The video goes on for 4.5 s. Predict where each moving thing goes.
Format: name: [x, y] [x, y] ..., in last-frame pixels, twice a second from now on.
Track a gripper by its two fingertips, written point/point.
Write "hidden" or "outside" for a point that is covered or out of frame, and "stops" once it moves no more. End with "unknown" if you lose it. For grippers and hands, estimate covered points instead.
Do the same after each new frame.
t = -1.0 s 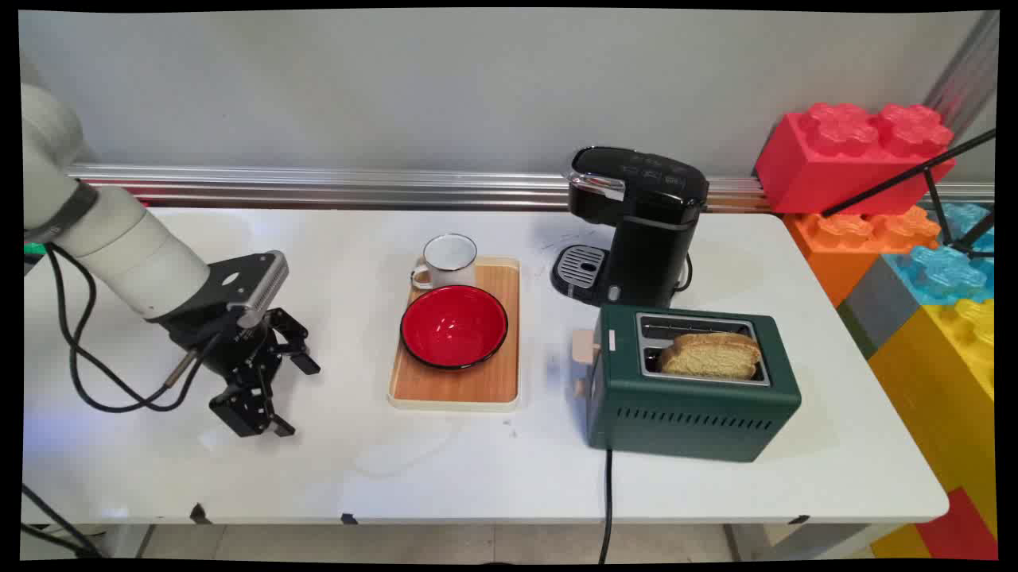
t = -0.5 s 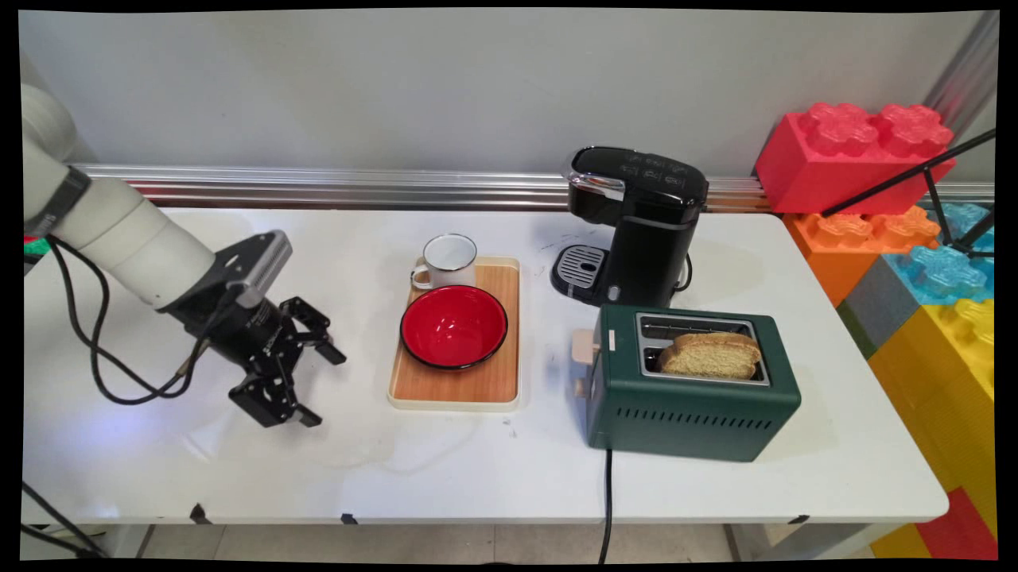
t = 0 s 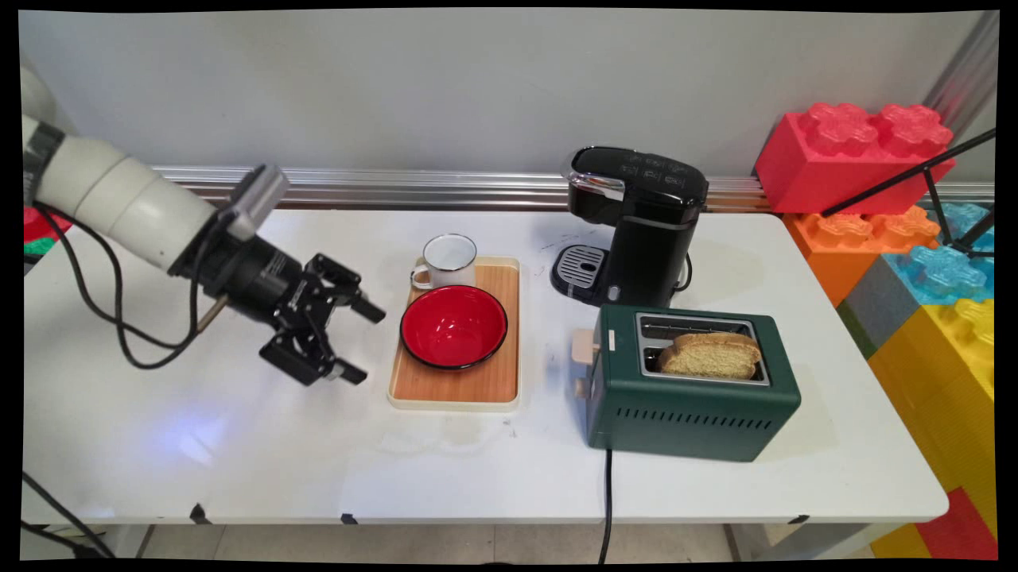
beige toaster lever: [584, 346] [584, 346] [584, 346] [584, 346] [584, 346] [584, 347] [584, 347] [584, 349] [582, 359] [579, 369]
black robot gripper: [380, 316]/[361, 378] [401, 295]/[386, 350] [407, 316]/[402, 327] [435, 309]/[430, 319] [517, 302]/[512, 311] [542, 312]/[537, 322] [567, 322]/[562, 332] [590, 333]/[585, 342] [591, 346]/[585, 355] [587, 354]/[582, 364]

